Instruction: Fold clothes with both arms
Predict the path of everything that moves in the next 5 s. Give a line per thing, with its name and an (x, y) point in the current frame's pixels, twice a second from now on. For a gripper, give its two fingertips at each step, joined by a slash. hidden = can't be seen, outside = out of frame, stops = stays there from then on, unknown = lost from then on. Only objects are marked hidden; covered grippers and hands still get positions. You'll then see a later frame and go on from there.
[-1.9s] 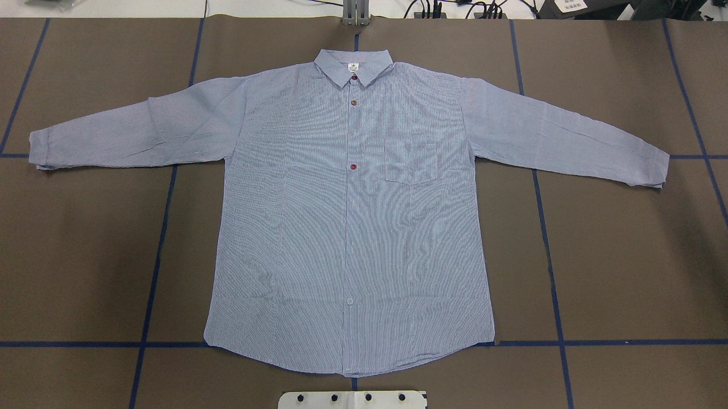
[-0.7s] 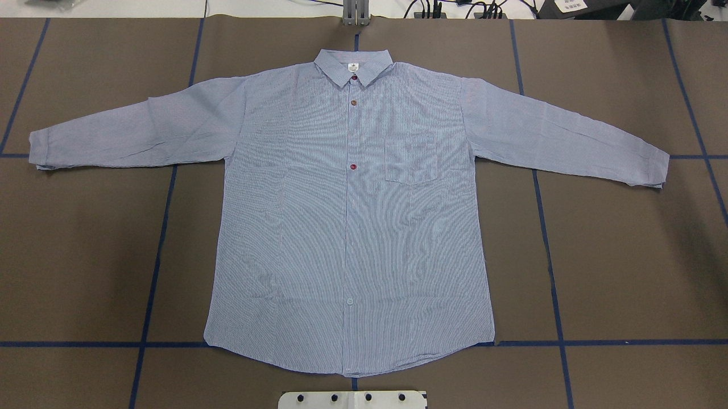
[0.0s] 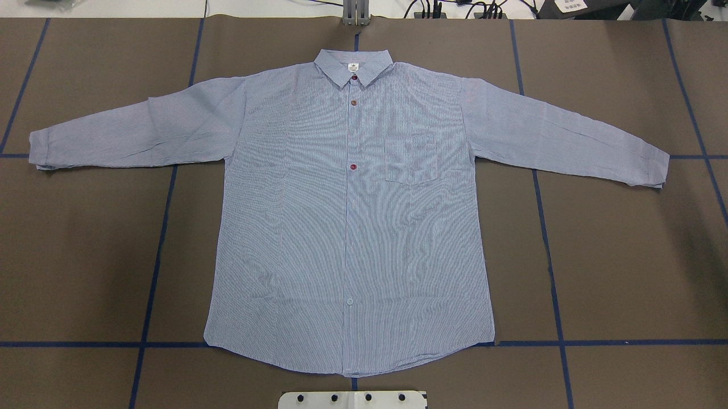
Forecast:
light blue striped shirt: (350, 204) (350, 204) (350, 204) (350, 204) (350, 204) (350, 204) (350, 204) (347, 205) (340, 205) (332, 206) (325, 207)
robot's right gripper: outside (703, 157)/outside (664, 157)/(700, 165) (650, 164)/(684, 178) (650, 172)/(683, 187) (649, 175)/(676, 188) (652, 178)/(656, 181) (638, 162)/(639, 163) (575, 116)/(576, 116) (456, 109)/(456, 110) (353, 114)/(353, 114)

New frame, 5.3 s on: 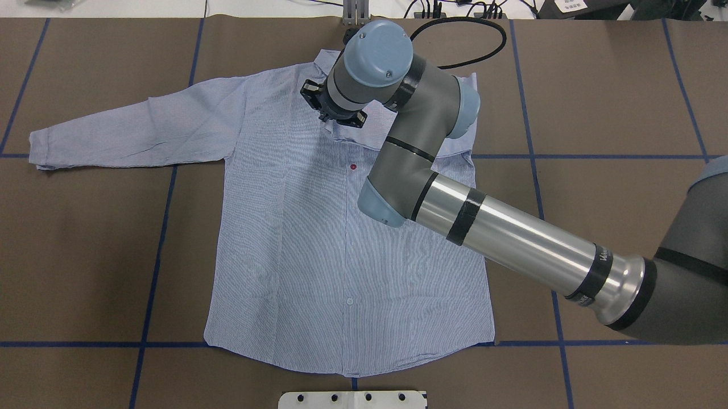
robot's left gripper: outside outside outside outside (0, 123)/(36, 127) (53, 138)/(90, 135) (33, 146)/(68, 144) (22, 152)/(46, 150) (28, 155)/(38, 154) (33, 149)/(33, 149) (53, 115)/(54, 115)
robot's right gripper: (325, 116)/(325, 117) (301, 122)/(301, 123) (283, 123)/(300, 133) (264, 115)/(302, 138) (272, 111)/(311, 139) (400, 92)/(437, 121) (461, 80)/(498, 106) (473, 82)/(511, 105) (474, 82)/(511, 106) (475, 81)/(512, 105) (498, 71)/(535, 94)

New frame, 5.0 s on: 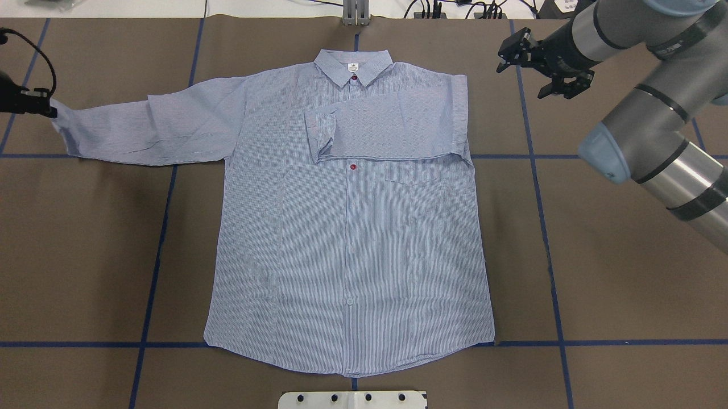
light blue striped shirt: (324, 208) (333, 211) (345, 216) (350, 219) stops
robot's left gripper: (55, 114)/(55, 114) (155, 93)/(155, 93) (302, 128)/(302, 128) (380, 129)/(380, 129) (411, 143)/(412, 143) (408, 149)/(429, 137) (348, 158)/(387, 135) (270, 157)/(308, 139) (228, 154)/(265, 142) (219, 159)/(255, 148) (218, 160)/(255, 149)
robot's right gripper: (499, 71)/(537, 94) (542, 69)/(581, 89) (562, 72)/(602, 88) (567, 70)/(607, 86) (569, 69)/(609, 85) (570, 71)/(610, 87) (527, 102)/(566, 123) (471, 203)/(508, 228) (464, 291)/(500, 316) (465, 317)/(500, 341) (469, 319)/(500, 340)

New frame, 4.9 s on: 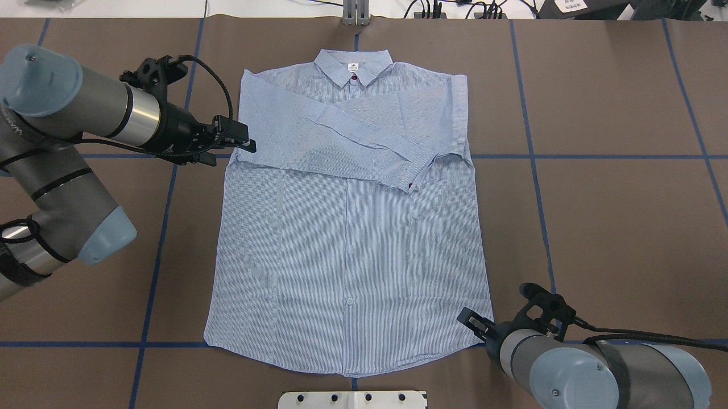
robot's left gripper: (218, 160)/(255, 149) (219, 161)/(255, 149) (219, 161)/(256, 149) (212, 186)/(249, 171) (198, 272)/(236, 254) (208, 331)/(246, 310) (203, 343)/(240, 324) (202, 343)/(235, 326) (211, 336)/(226, 329) (209, 333)/(209, 333) (215, 342)/(215, 342)
robot's right gripper: (468, 318)/(499, 340) (472, 320)/(500, 339) (480, 326)/(491, 333) (487, 323)/(488, 324) (494, 318)/(494, 319) stops

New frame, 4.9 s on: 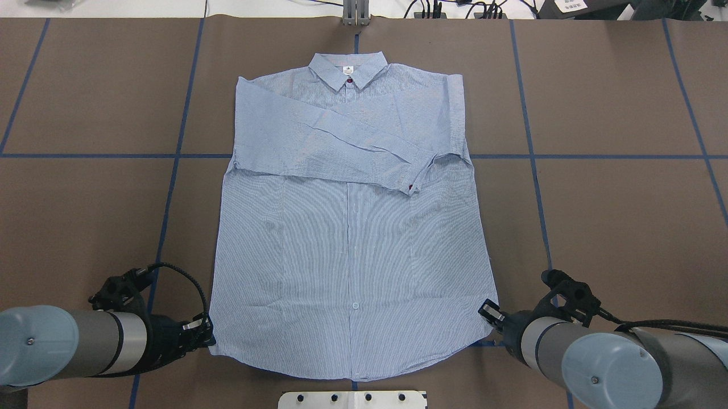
light blue striped shirt: (351, 224) (353, 232) (353, 223) (350, 201) (347, 174) (344, 162) (346, 158) (347, 156) (346, 155) (343, 152) (340, 148)
robot's left gripper: (212, 339)/(212, 338) (217, 350)/(217, 350) (215, 311)/(215, 310) (214, 231)/(214, 231) (194, 203)/(194, 203) (182, 184)/(182, 184) (205, 155)/(205, 155) (222, 132)/(222, 132) (218, 128)/(219, 128) (218, 125)/(218, 124) (218, 118)/(218, 118)
robot's right gripper: (492, 320)/(493, 320) (506, 320)/(507, 321) (505, 281)/(505, 282) (500, 209)/(501, 209) (509, 176)/(509, 177) (498, 161)/(499, 162) (484, 132)/(485, 133) (474, 110)/(475, 110) (453, 94)/(453, 95) stops

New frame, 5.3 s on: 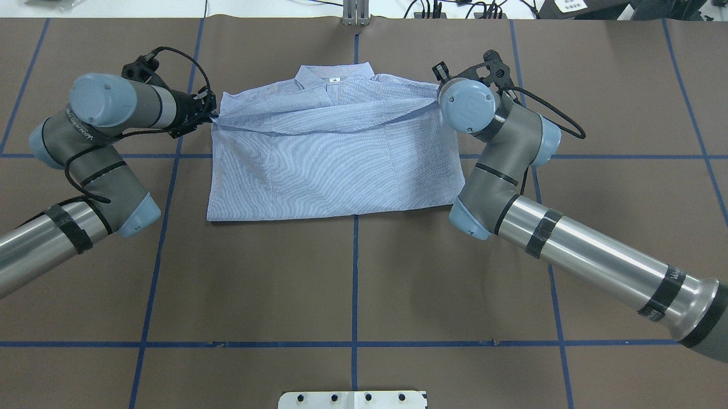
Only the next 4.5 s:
light blue striped shirt: (338, 145) (338, 145) (338, 145) (338, 145) (338, 145) (338, 145) (343, 152) (361, 176) (383, 216) (408, 271)
robot's left gripper: (214, 117)/(215, 115) (206, 110)/(219, 98) (198, 93)/(212, 80) (197, 92)/(210, 79) (197, 92)/(211, 78) (198, 92)/(211, 79) (197, 92)/(210, 79) (197, 92)/(210, 78) (200, 91)/(213, 77) (209, 107)/(222, 92)
robot's right gripper: (447, 87)/(451, 94) (442, 60)/(456, 89) (442, 81)/(457, 112) (453, 145)/(470, 174) (455, 171)/(474, 199) (455, 181)/(471, 205) (459, 191)/(461, 193) (471, 221)/(472, 222) (492, 340)/(492, 341) (497, 367)/(522, 389)

